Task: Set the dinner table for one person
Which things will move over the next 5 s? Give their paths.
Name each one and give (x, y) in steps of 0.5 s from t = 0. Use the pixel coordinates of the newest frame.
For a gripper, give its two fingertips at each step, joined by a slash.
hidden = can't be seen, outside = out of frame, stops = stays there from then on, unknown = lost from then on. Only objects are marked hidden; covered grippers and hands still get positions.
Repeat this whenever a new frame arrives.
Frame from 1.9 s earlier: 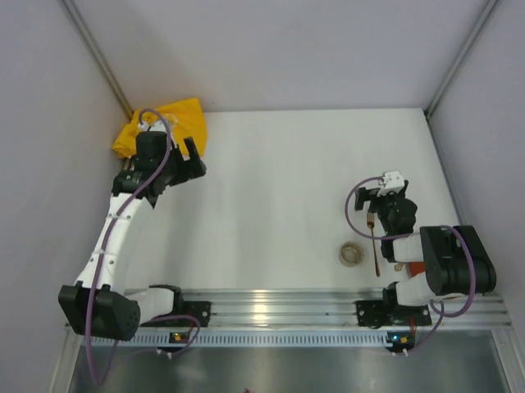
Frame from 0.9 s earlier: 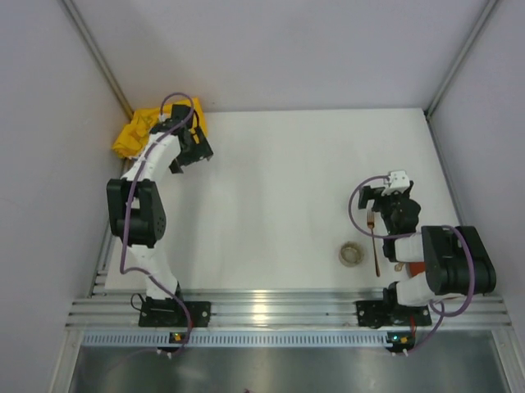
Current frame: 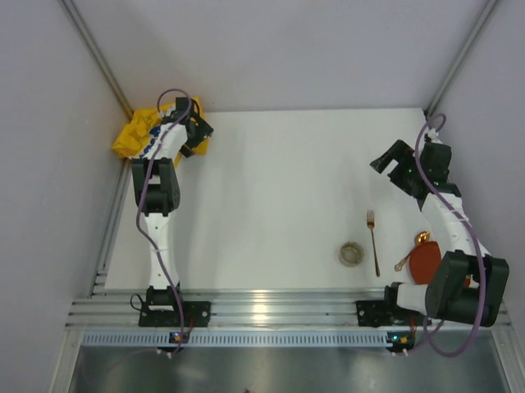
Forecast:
yellow Pikachu placemat: (162, 132) (163, 131) (191, 147) (274, 174) (281, 176) stops
small grey cup: (351, 254) (351, 254) (351, 254) (351, 254) (351, 254) (351, 254) (351, 254) (351, 254) (351, 254) (350, 255) (339, 178)
robot's left gripper: (192, 154)/(208, 137) (207, 143)/(207, 143) (262, 126)/(262, 126) (305, 130)/(320, 114) (219, 117)/(241, 102) (217, 178)/(242, 170) (222, 184)/(246, 178) (221, 186)/(245, 180) stops
robot's right gripper: (372, 163)/(393, 179) (373, 170)/(395, 184) (372, 174)/(395, 188) (361, 176)/(385, 188) (353, 170)/(379, 181) (358, 206)/(383, 217) (348, 227)/(365, 232) (357, 243)/(368, 246) (359, 255)/(368, 257) (362, 257)/(363, 257) (350, 173)/(351, 173)

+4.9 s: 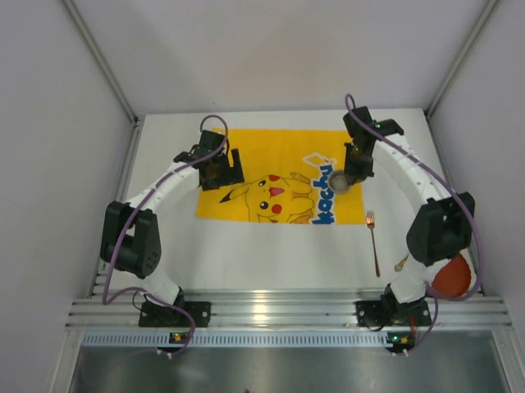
small grey cup: (339, 181) (338, 160) (334, 150) (332, 149) (332, 150) (332, 150) (332, 150) (332, 150) hidden (332, 150) (332, 150)
gold fork: (373, 242) (373, 242) (373, 242) (373, 242) (373, 242) (372, 242) (372, 242) (380, 221) (336, 187) (269, 170) (231, 175)
robot's left gripper: (219, 187)/(242, 181) (216, 190)/(240, 184) (218, 193)/(242, 187) (215, 201)/(239, 193) (219, 214)/(242, 208) (213, 217)/(236, 211) (211, 220)/(236, 213) (215, 218)/(239, 211) (213, 212)/(237, 205) (200, 209)/(225, 201) (183, 220)/(210, 211)
robot's right gripper: (352, 184)/(352, 184) (350, 155)/(351, 155) (334, 146)/(348, 152) (344, 157)/(371, 167) (366, 224)/(377, 229) (367, 233)/(376, 237) (371, 238)/(375, 240) (381, 233)/(381, 233) (351, 172)/(351, 172) (268, 163)/(268, 163) (224, 175)/(225, 175)

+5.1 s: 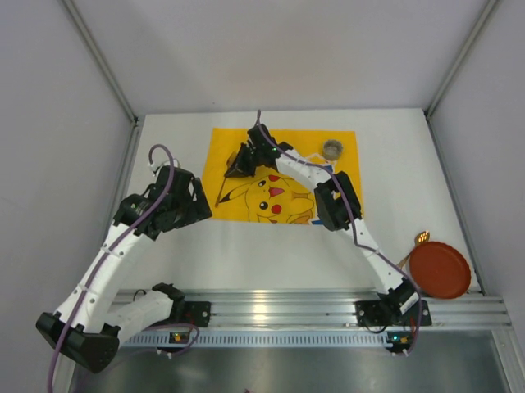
red round plate: (440, 269) (440, 269) (440, 269) (440, 269) (440, 269) (436, 272) (433, 266) (416, 222) (358, 178) (291, 178) (274, 178)
gold spoon: (413, 250) (413, 250) hidden (413, 250) (413, 250) (413, 250) (413, 245) (409, 238) stops
robot's left gripper: (180, 221)/(207, 212) (176, 221)/(205, 212) (191, 217)/(218, 210) (216, 221)/(240, 216) (221, 224)/(245, 220) (223, 221)/(247, 216) (226, 218)/(250, 212) (231, 214)/(255, 209) (216, 210)/(243, 204) (190, 219)/(219, 208) (181, 227)/(210, 214)
robot's right gripper: (225, 177)/(225, 177) (218, 170)/(229, 177) (271, 132)/(290, 141) (412, 225)/(429, 246) (406, 241)/(422, 260) (410, 250)/(416, 256) (413, 248)/(413, 249) (416, 211)/(416, 212) (329, 154)/(330, 154) (263, 171)/(264, 171) (249, 173)/(250, 173)

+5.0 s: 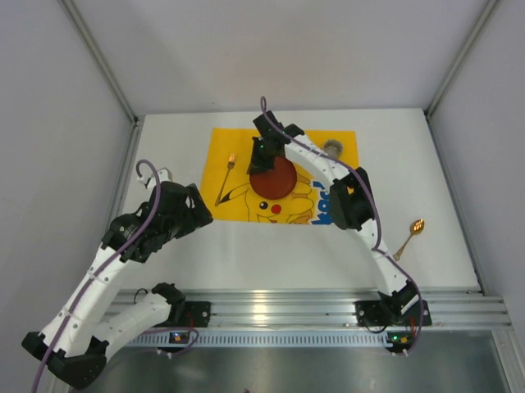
gold spoon: (409, 238) (409, 238) (409, 238) (409, 238) (411, 241) (408, 226) (371, 181) (319, 176) (312, 181) stops
robot's left gripper: (180, 227)/(209, 214) (181, 225)/(211, 213) (211, 218)/(238, 212) (225, 217)/(252, 213) (229, 212)/(256, 207) (232, 211)/(259, 206) (229, 203)/(256, 198) (204, 213)/(233, 206) (190, 219)/(219, 210) (188, 216)/(218, 208) (161, 190)/(190, 180)
robot's right gripper: (247, 174)/(249, 174) (242, 169)/(255, 172) (398, 195)/(408, 205) (410, 236)/(420, 246) (410, 244)/(412, 246) (410, 244)/(410, 244) (372, 170)/(373, 171) (312, 184)/(313, 184) (312, 181)/(313, 181) (307, 178)/(317, 177) (328, 141)/(360, 142)

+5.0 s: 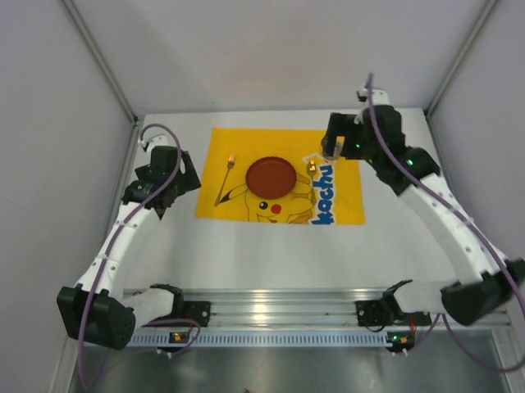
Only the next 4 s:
robot's left gripper: (162, 191)/(191, 181) (165, 215)/(191, 207) (169, 199)/(195, 194) stops
robot's right gripper: (323, 141)/(355, 142) (353, 197)/(384, 197) (361, 202)/(393, 202) (357, 203)/(388, 202) (363, 191)/(392, 191) (364, 185)/(393, 185) stops

